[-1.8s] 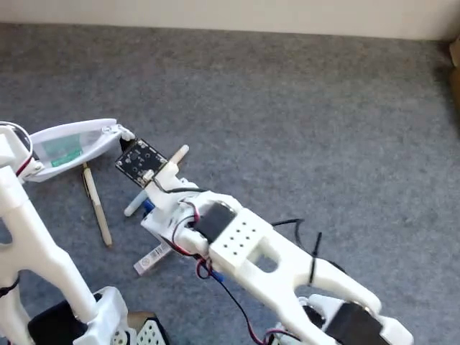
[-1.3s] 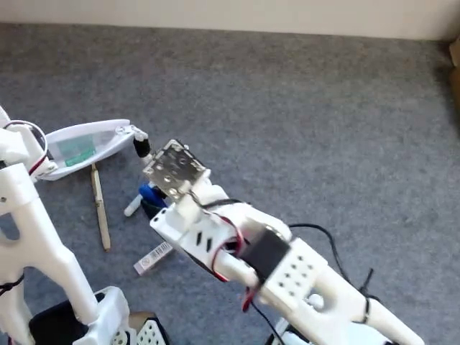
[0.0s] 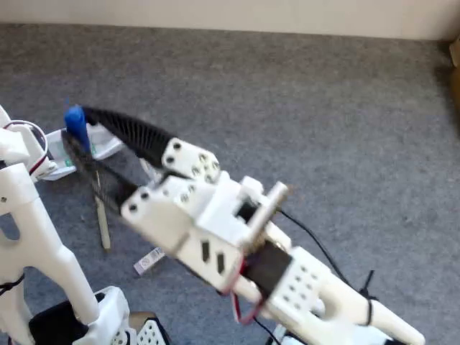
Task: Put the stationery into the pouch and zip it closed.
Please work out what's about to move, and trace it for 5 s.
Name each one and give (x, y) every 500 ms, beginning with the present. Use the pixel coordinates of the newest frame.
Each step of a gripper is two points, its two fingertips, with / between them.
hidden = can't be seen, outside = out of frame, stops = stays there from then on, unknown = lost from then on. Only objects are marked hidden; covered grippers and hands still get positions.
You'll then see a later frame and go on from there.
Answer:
blue pen: (83, 137) (76, 116) (71, 124) (71, 139) (86, 156) (91, 155) stops
right gripper: (63, 132)/(82, 109) (57, 101)/(75, 84) (52, 108)/(68, 93) (48, 122)/(64, 107) (56, 133)/(76, 109) (70, 127)/(93, 104) (113, 83)/(139, 73) (143, 72)/(171, 72) (154, 110)/(181, 111) (162, 138)/(188, 142) (162, 153)/(186, 157)

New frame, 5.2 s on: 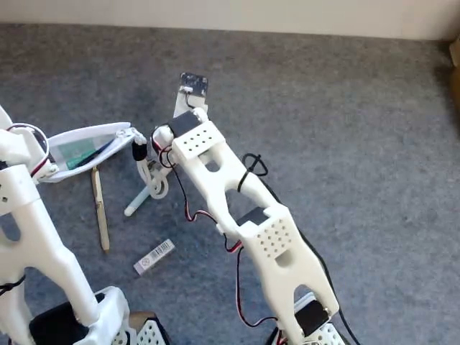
pink and light blue pen: (157, 180) (156, 180) (161, 180) (164, 169) (169, 156) (177, 143) (191, 130) (197, 134) (186, 156) (166, 145) (143, 120)
right gripper: (161, 157)/(183, 161) (166, 157)/(177, 162) (165, 152)/(176, 155) (164, 136)/(176, 138) (166, 121)/(178, 122) (174, 110)/(188, 110) (191, 96)/(206, 96) (197, 98)/(215, 98) (184, 117)/(205, 115) (165, 112)/(188, 107) (155, 99)/(176, 94)

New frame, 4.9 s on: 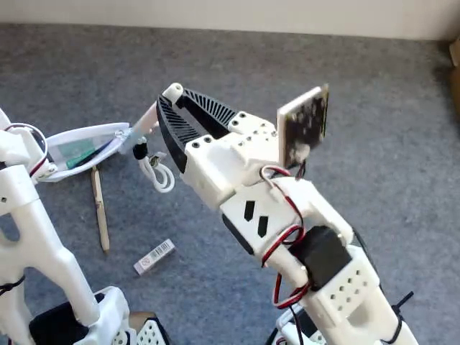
pink and light blue pen: (149, 119) (119, 121) (111, 136) (88, 166) (86, 163) stops
right gripper: (160, 96)/(181, 91) (134, 112)/(157, 107) (117, 121)/(135, 114) (91, 164)/(107, 152) (103, 174)/(123, 160) (116, 185)/(139, 168) (136, 201)/(159, 186) (143, 220)/(167, 209) (141, 241)/(168, 235) (141, 255)/(170, 251) (145, 255)/(173, 252)

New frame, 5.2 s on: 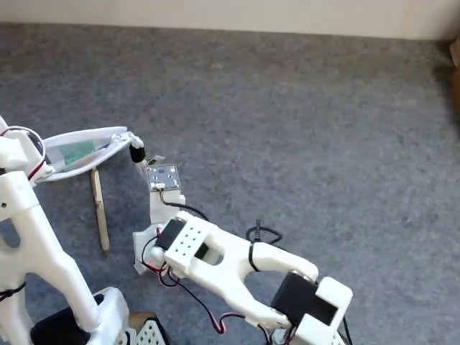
small lilac box with barcode: (154, 257) (154, 258) (154, 260) (154, 261) (154, 261) (150, 259) (153, 264) (148, 262) (147, 262) (146, 265) (168, 261)
right gripper: (146, 255)/(175, 252) (148, 254)/(176, 250) (150, 255)/(176, 248) (151, 264)/(170, 246) (158, 269)/(159, 244) (156, 270)/(150, 244) (161, 273)/(152, 247) (155, 272)/(147, 247) (152, 272)/(146, 252) (150, 273)/(146, 256) (168, 269)/(166, 253)

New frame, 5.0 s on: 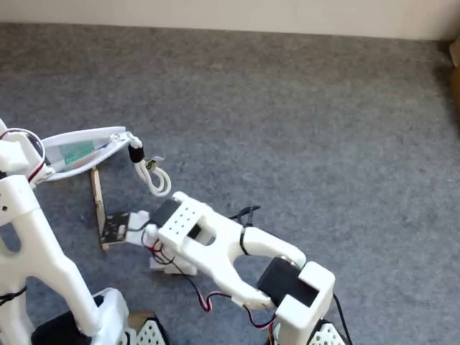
small lilac box with barcode: (170, 260) (169, 257) (166, 256) (161, 259) (158, 261) (156, 257) (127, 208) (75, 148) (67, 137) (75, 149) (77, 162)
right gripper: (170, 268)/(168, 252) (169, 266)/(167, 249) (167, 265)/(164, 248) (162, 267)/(159, 252) (159, 269)/(156, 253) (152, 265)/(152, 248) (119, 214)/(130, 199) (63, 153)/(81, 137) (54, 141)/(71, 125) (61, 146)/(78, 129) (64, 149)/(82, 129)

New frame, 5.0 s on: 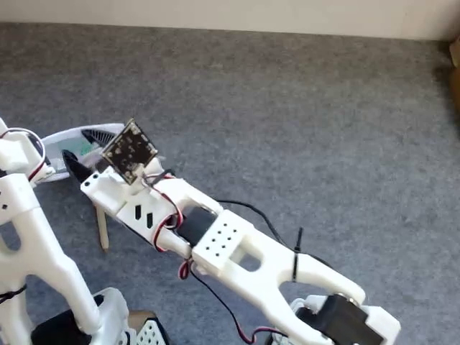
white mesh zipper pouch: (80, 150) (75, 145) (20, 116) (11, 125) (3, 134) (3, 134) (4, 136) (5, 139) (17, 139) (48, 106) (115, 142)
blue pen: hidden hidden (29, 112) hidden hidden hidden hidden hidden (16, 134) (59, 95) hidden
pink and light blue pen: (83, 160) (78, 154) (19, 120) hidden hidden hidden hidden hidden (11, 143) (55, 105) hidden
small lilac box with barcode: (78, 162) (70, 156) (6, 124) hidden hidden hidden hidden hidden hidden (34, 116) hidden
beige pen: (100, 208) (100, 208) (100, 208) (100, 208) (100, 208) (99, 208) (100, 208) (109, 207) (121, 180) (139, 174) (199, 265)
left gripper: (50, 164)/(47, 172) (45, 152)/(41, 160) outside outside outside outside outside outside outside (13, 129)/(16, 137) (93, 135)/(92, 144)
right gripper: (63, 150)/(81, 130) (68, 134)/(87, 114) (83, 124)/(105, 109) (86, 154)/(109, 141) (89, 183)/(113, 174) (88, 193)/(111, 184) (89, 201)/(109, 193) (96, 201)/(105, 193) (98, 158)/(107, 152) (98, 124)/(109, 116) (98, 105)/(106, 100)

